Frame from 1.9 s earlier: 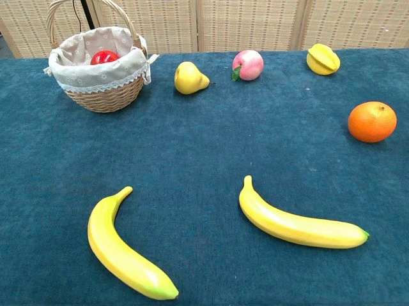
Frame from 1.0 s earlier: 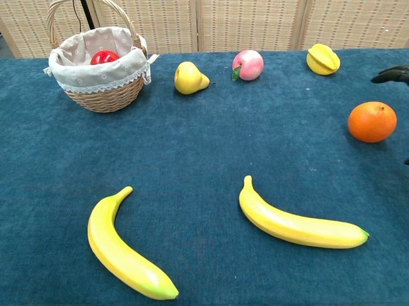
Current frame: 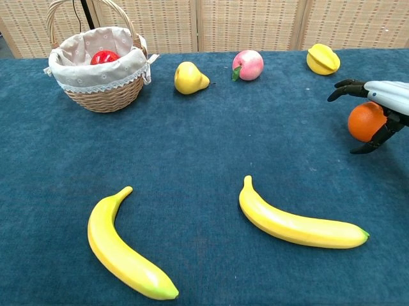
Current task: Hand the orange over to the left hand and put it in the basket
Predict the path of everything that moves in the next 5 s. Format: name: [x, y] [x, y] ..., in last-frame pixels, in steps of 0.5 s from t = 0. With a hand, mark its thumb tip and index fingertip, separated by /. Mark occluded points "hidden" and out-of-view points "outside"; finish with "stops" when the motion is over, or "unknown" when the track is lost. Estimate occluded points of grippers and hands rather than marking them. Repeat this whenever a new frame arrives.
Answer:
orange: [372, 122] [377, 124] [389, 125] [378, 121] [326, 121] [253, 140] [222, 122] [218, 122] [213, 127] [210, 135] [211, 134]
right robot hand: [351, 152]/[328, 100] [357, 149]/[349, 119] [364, 144]/[364, 121] [348, 140]/[350, 116] [297, 142]/[298, 116] [228, 161]/[228, 137] [197, 140]/[199, 117] [192, 138]/[192, 113] [195, 135]/[184, 96] [240, 123]/[222, 80] [350, 100]/[323, 51]

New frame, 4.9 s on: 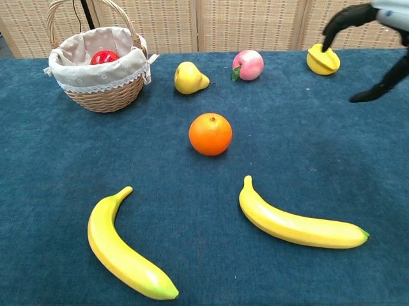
orange: [210, 134] [212, 136] [211, 135] [211, 135] [211, 135] [211, 135] [211, 135] [210, 141] [208, 139] [186, 107] [96, 47]
left robot hand: outside outside [40, 141]/[67, 50] [137, 161]/[169, 73] [166, 166]/[191, 92] [189, 151]/[210, 82] [197, 168]/[217, 104] [195, 161]/[206, 118] [192, 154]/[199, 120] [170, 125]/[175, 86] [81, 71]/[83, 21]

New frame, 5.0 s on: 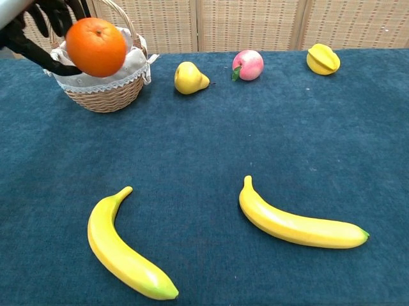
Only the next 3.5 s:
orange: [96, 47] [27, 31] [2, 23] [35, 27] hidden hidden hidden hidden
left robot hand: [81, 71]/[83, 21] [23, 51]/[24, 6] [0, 41]/[0, 0] [25, 44]/[26, 6] [47, 52]/[51, 6] [48, 61]/[51, 0] outside outside

